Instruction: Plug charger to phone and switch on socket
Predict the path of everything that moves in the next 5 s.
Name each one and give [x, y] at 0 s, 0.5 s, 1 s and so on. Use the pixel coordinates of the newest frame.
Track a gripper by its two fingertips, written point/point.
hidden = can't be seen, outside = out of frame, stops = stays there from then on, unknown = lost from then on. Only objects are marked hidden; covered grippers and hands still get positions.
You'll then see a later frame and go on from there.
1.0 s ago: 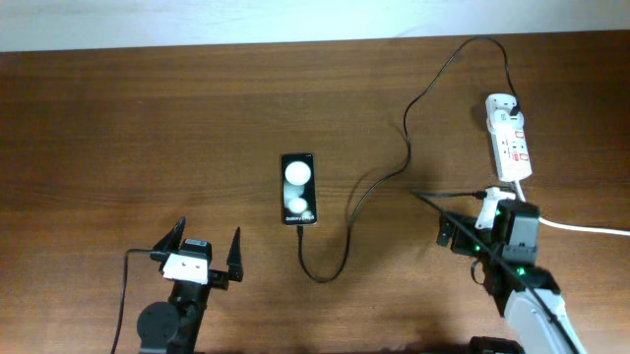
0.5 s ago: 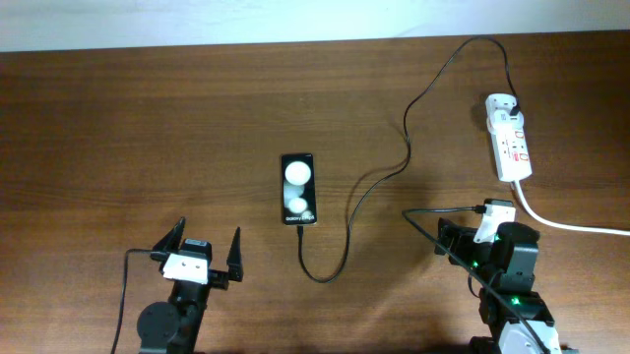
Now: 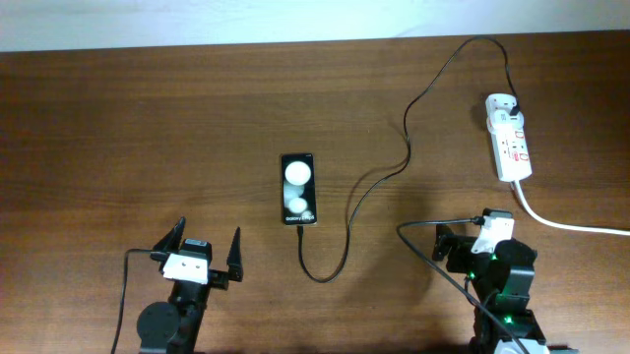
robot's right gripper: [441, 225]/[484, 230] [441, 227]/[485, 232] [443, 229]/[488, 234] [439, 220]/[486, 220] [434, 217]/[482, 212] stops

